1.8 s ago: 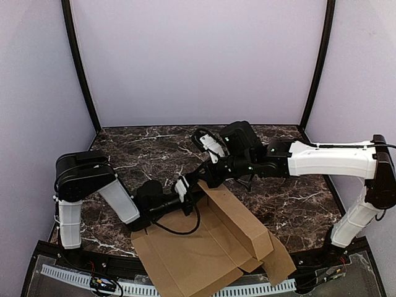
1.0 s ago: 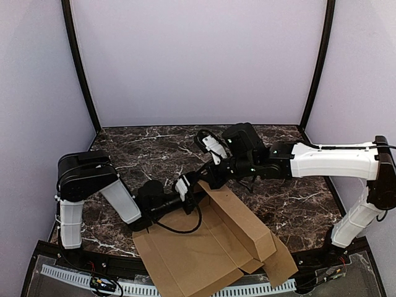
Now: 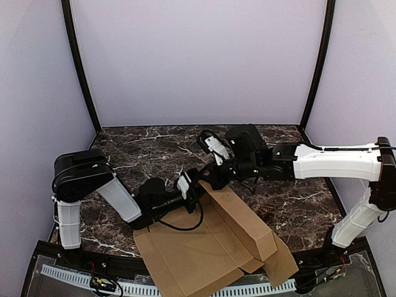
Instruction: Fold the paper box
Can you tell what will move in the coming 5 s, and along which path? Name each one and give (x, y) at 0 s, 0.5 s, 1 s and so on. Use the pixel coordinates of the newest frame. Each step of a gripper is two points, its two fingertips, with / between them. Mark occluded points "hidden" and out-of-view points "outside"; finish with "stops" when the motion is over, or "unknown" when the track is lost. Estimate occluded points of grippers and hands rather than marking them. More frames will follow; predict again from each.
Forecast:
brown cardboard box: (211, 238) (211, 238) (211, 238) (212, 238) (214, 238) (215, 237) (215, 236) (214, 234) (208, 219) (206, 211) (206, 210)
robot's left gripper: (209, 185)/(209, 185) (207, 182)/(211, 189) (207, 185)/(211, 191) (207, 189)/(211, 194) (210, 197)/(210, 197) (209, 196)/(209, 197) (209, 196)/(209, 197) (207, 196)/(208, 196) (188, 184)/(188, 184) (172, 180)/(174, 181) (162, 179)/(175, 184)
robot's right gripper: (198, 177)/(198, 177) (198, 177)/(198, 177) (199, 176)/(199, 176) (200, 175)/(200, 175) (199, 178)/(199, 178) (204, 175)/(204, 175) (209, 176)/(209, 176) (208, 175)/(210, 174) (226, 158)/(240, 150) (238, 162)/(255, 152) (233, 163)/(250, 153)

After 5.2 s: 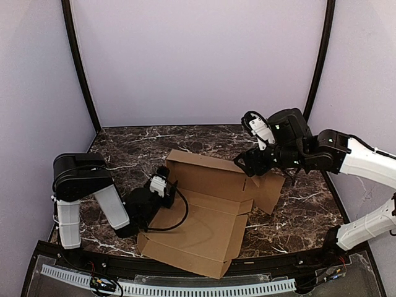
brown cardboard box: (206, 210) (205, 210) (204, 211) (199, 212) (195, 208) (196, 209) (195, 207) (195, 207) (201, 199) (203, 196) (203, 197)
robot's left gripper: (163, 175)/(177, 180) (168, 167)/(176, 170) (173, 169)/(173, 169) (167, 168)/(167, 168) (160, 171)/(160, 171) (159, 172)/(159, 172) (158, 172)/(158, 172) (156, 171)/(156, 171) (154, 166)/(154, 166) stops
robot's right gripper: (235, 161)/(252, 151) (238, 163)/(255, 154) (238, 163)/(255, 154) (243, 164)/(259, 157) (249, 165)/(249, 165) (236, 161)/(236, 161) (227, 164)/(227, 164) (244, 174)/(244, 174) (258, 181)/(258, 181) (255, 174)/(255, 174) (242, 166)/(242, 166)

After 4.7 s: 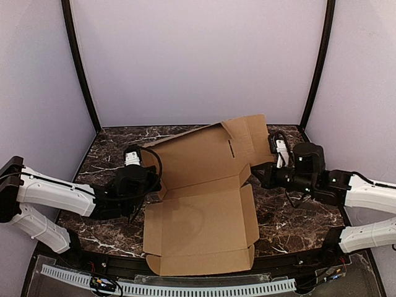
brown cardboard box: (204, 196) (203, 197) (201, 198) (201, 198) (203, 197) (205, 197) (206, 198) (207, 199) (202, 207) (197, 212) (194, 212)
robot's right gripper: (251, 169)/(251, 169) (236, 168)/(236, 168) (233, 175)/(233, 175) (246, 169)/(246, 169) (247, 195)/(247, 195) (256, 212)/(256, 212) (263, 213)/(263, 213) (276, 178)/(280, 177) (282, 163)/(291, 155) (264, 183)/(267, 168) (253, 197)/(250, 181)

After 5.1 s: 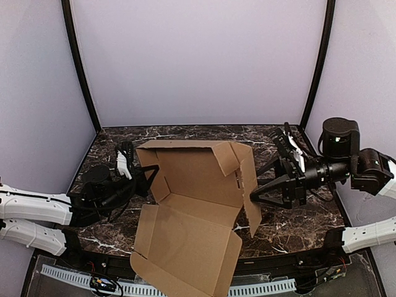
brown cardboard box: (194, 212) (189, 215) (187, 217) (192, 212) (195, 208) (195, 209) (196, 209) (203, 209) (203, 210) (210, 219) (213, 224)
robot's left gripper: (158, 167)/(158, 167) (157, 169)/(157, 169) (155, 170)/(155, 170) (156, 169)/(156, 169) (154, 165)/(155, 165) (154, 168)/(154, 168) (154, 169)/(154, 169) (148, 170)/(163, 174) (135, 146)/(150, 156) (180, 138)/(185, 143) (211, 146)/(212, 147)
robot's right gripper: (252, 197)/(249, 182) (234, 195)/(235, 182) (222, 188)/(232, 178) (220, 178)/(235, 170) (226, 168)/(236, 165) (224, 164)/(237, 160) (234, 159)/(236, 158) (236, 158)/(237, 158) (227, 162)/(227, 162) (207, 169)/(207, 168) (204, 172)/(205, 171)

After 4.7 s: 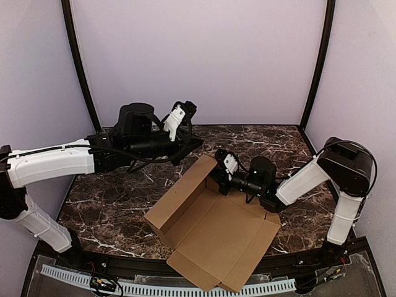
robot's left gripper: (200, 140)/(202, 142) (212, 153)/(212, 153) (211, 158)/(211, 158) (212, 161)/(212, 161) (215, 160)/(215, 160) (215, 160)/(215, 160) (215, 160)/(215, 160) (215, 160)/(215, 160) (215, 159)/(215, 159) (216, 160)/(216, 160) (220, 167)/(220, 167)
robot's right gripper: (205, 169)/(205, 169) (204, 172)/(205, 172) (205, 176)/(208, 171) (209, 178)/(212, 174) stops

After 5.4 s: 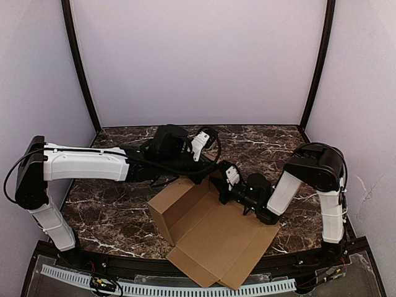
robot's left gripper: (217, 166)/(217, 166) (214, 151)/(214, 151) (218, 159)/(218, 159) (219, 159)/(219, 159) (219, 159)/(219, 159) (219, 159)/(219, 159) (219, 159)/(219, 159) (220, 160)/(220, 160) (220, 160)/(220, 160) (219, 159)/(221, 161) (185, 141)/(187, 142)
robot's right gripper: (211, 178)/(211, 177) (213, 179)/(214, 179) (215, 180)/(217, 178) (216, 182)/(222, 177) (215, 178)/(221, 173) (215, 173)/(221, 169) (217, 171)/(218, 171) (217, 175)/(221, 171) (217, 178)/(221, 175) stops

